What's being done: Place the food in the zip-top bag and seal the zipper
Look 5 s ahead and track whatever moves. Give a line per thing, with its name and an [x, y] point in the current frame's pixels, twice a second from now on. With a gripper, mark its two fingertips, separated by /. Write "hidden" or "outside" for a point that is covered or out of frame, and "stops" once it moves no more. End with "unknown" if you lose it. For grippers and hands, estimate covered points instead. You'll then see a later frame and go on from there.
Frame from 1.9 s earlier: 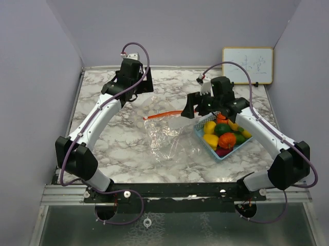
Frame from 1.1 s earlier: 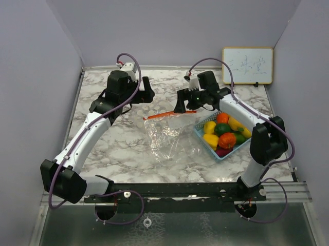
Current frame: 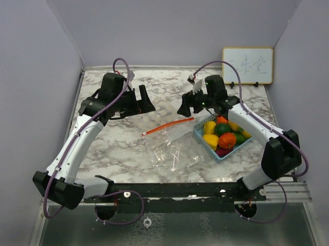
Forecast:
clear zip-top bag with orange zipper: [173, 146] [173, 146] [170, 151] [172, 119] [173, 111] [174, 112] [174, 113] [174, 111] [169, 100] [168, 97] [168, 96]
robot's left gripper: [139, 112]/[155, 109] [140, 114]/[156, 110] [141, 115]/[157, 111] [147, 99]/[162, 93] [153, 101]/[161, 88] [165, 101]/[173, 85] [174, 98]/[180, 86] [177, 94]/[177, 93] [180, 79]/[180, 79] [172, 84]/[172, 84] [174, 83]/[174, 83]
robot's right gripper: [178, 112]/[187, 105] [184, 121]/[194, 115] [185, 124]/[186, 124] [192, 93]/[193, 93] [203, 98]/[204, 97] [198, 95]/[199, 95] [197, 96]/[198, 96] [199, 95]/[200, 94] [197, 91]/[210, 82] [184, 83]/[197, 74] [175, 94]/[185, 86]

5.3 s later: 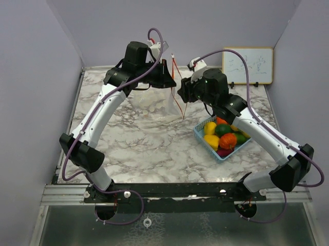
clear zip-top bag with orange zipper: [168, 95] [169, 96] [170, 99] [178, 98] [180, 93] [178, 102] [177, 104] [178, 103] [187, 101] [190, 101] [187, 104]
dark green avocado: [223, 130] [223, 130] [223, 130] [223, 130] [223, 130] [222, 130] [221, 126] [216, 109] [205, 104] [201, 101] [205, 99]
robot's left gripper: [176, 85]/[177, 85] [153, 92]/[153, 92] [156, 83]/[156, 83] [173, 94]/[173, 94] [172, 82]/[172, 82] [183, 97]/[183, 97] [182, 101]/[182, 101] [184, 97]/[184, 97] [191, 92]/[191, 92] [189, 89]/[189, 89] [189, 93]/[190, 93]
robot's right gripper: [178, 91]/[186, 87] [198, 86]/[199, 86] [180, 106]/[188, 105] [197, 87]/[214, 87] [217, 115]/[234, 118] [214, 128]/[230, 132] [218, 129]/[226, 132] [209, 107]/[220, 109] [193, 98]/[200, 98] [199, 103]/[209, 104] [201, 99]/[212, 99]

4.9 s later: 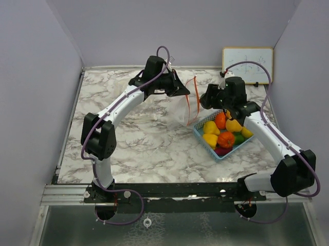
clear zip-top bag with orange zipper: [187, 104] [186, 104] [182, 99] [183, 99] [185, 101] [186, 103] [184, 103] [179, 102] [176, 96] [178, 99] [179, 100]
dark green avocado: [207, 101] [198, 91] [189, 106] [192, 104] [189, 105] [179, 119] [179, 118] [176, 113] [169, 111] stops
robot's left gripper: [190, 93]/[190, 93] [189, 95]/[189, 95] [188, 91]/[188, 91] [186, 92]/[186, 92] [187, 91]/[187, 91] [187, 91]/[187, 91] [186, 89]/[186, 89] [158, 95]/[158, 95] [168, 86]/[168, 86] [173, 91]/[173, 91] [177, 92]/[177, 92]
robot's right gripper: [201, 100]/[212, 100] [194, 92]/[203, 90] [187, 106]/[193, 105] [188, 101]/[196, 101] [185, 97]/[198, 97] [194, 91]/[208, 91] [195, 99]/[202, 99] [197, 99]/[203, 99] [189, 89]/[203, 88] [221, 95]/[239, 101] [226, 119]/[245, 124]

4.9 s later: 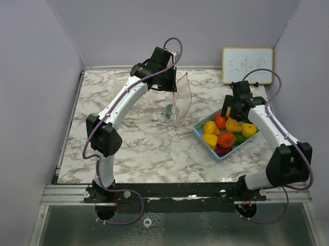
round yellow-orange peach: [234, 124] [234, 124] [224, 102] [184, 96] [186, 96] [182, 102] [179, 107] [177, 109] [177, 109] [177, 109] [179, 113]
small ribbed orange pumpkin: [226, 140] [227, 139] [227, 139] [227, 139] [227, 139] [227, 139] [227, 139] [219, 131] [202, 114] [187, 100] [191, 109]
robot's left gripper: [177, 91]/[177, 91] [176, 93]/[176, 93] [177, 93]/[177, 93] [178, 92]/[178, 92] [180, 92]/[180, 92] [181, 92]/[181, 92] [182, 92]/[182, 92] [182, 92]/[182, 92] [182, 92]/[182, 92] [182, 92]/[182, 92] [184, 91]/[184, 91]
robot's right gripper: [225, 116]/[244, 121] [228, 125]/[242, 127] [215, 93]/[228, 95] [178, 99]/[185, 98] [181, 96]/[192, 97] [193, 93]/[210, 94] [219, 129]/[238, 133] [219, 138]/[233, 141] [207, 98]/[219, 100] [182, 95]/[189, 97] [187, 88]/[201, 92]

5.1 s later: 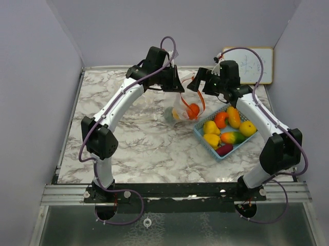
clear zip-top bag with orange zipper: [185, 103] [183, 102] [183, 101] [181, 100] [180, 101] [180, 101] [181, 101] [182, 101] [183, 101] [187, 88] [182, 89]
dark green avocado: [171, 115] [173, 113] [172, 113] [172, 112] [172, 112] [172, 112] [172, 113] [172, 114] [172, 115] [187, 110] [179, 110]
round yellow-orange peach: [179, 113] [179, 112] [179, 111] [178, 110] [178, 110] [178, 110] [178, 110] [178, 111] [178, 111] [187, 104] [180, 103]
small ribbed orange pumpkin: [192, 111] [182, 113] [181, 113] [181, 112] [179, 114] [180, 113] [182, 113] [184, 113] [186, 112] [190, 99] [179, 96]
smooth red-orange tomato: [221, 120] [221, 120] [222, 121] [223, 122] [224, 110] [187, 91] [183, 94] [180, 95] [178, 97] [182, 92] [175, 90]
robot's left gripper: [184, 91]/[184, 91] [184, 90]/[185, 90] [183, 91]/[183, 91] [180, 89]/[180, 89] [180, 90]/[180, 90] [180, 89]/[180, 89] [179, 89]/[179, 89] [180, 88]/[180, 88] [180, 87]/[180, 87] [176, 80]/[176, 80] [161, 87]/[161, 87]
robot's right gripper: [187, 87]/[202, 90] [212, 90]/[231, 95] [212, 115]/[229, 119] [218, 121]/[228, 123] [220, 110]/[228, 111] [187, 93]/[190, 92] [189, 98]/[194, 99] [184, 90]/[198, 90] [194, 96]/[206, 97] [197, 87]/[198, 87] [196, 79]/[197, 79]

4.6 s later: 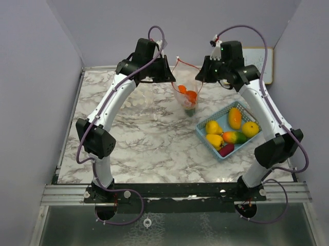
clear zip-top bag with orange zipper: [187, 86] [181, 90] [176, 94] [177, 96] [177, 94] [176, 96] [175, 98] [176, 98] [177, 98] [179, 98] [179, 98]
dark green avocado: [190, 110] [177, 111] [168, 113] [168, 113] [167, 105] [167, 106] [166, 107] stops
round yellow-orange peach: [189, 103] [179, 103] [174, 106] [175, 108] [170, 105] [170, 105] [169, 106] [170, 107] stops
small ribbed orange pumpkin: [191, 97] [177, 96] [168, 98] [172, 99] [178, 93] [179, 95] stops
smooth red-orange tomato: [182, 91] [174, 89] [167, 93] [168, 96] [176, 87] [177, 88] [178, 90] [176, 92] [174, 93] stops
oblong yellow-orange mango: [234, 118] [234, 118] [234, 118] [234, 118] [235, 118] [235, 117] [235, 113] [209, 103] [186, 96] [187, 99] [184, 104]
robot's left gripper: [175, 80]/[175, 80] [159, 85]/[159, 85] [166, 84]/[166, 84] [172, 76]/[172, 76] [173, 83]/[173, 83] [173, 85]/[173, 85] [173, 85]/[173, 85] [177, 82]/[177, 82] stops
robot's right gripper: [196, 79]/[197, 79] [197, 80]/[198, 80] [197, 94]/[204, 93] [212, 94]/[230, 95] [223, 118]/[241, 121] [226, 120]/[242, 122] [230, 115]/[241, 116] [186, 102]/[192, 101] [182, 101]/[189, 103] [185, 91]/[197, 94] [187, 74]/[197, 79]

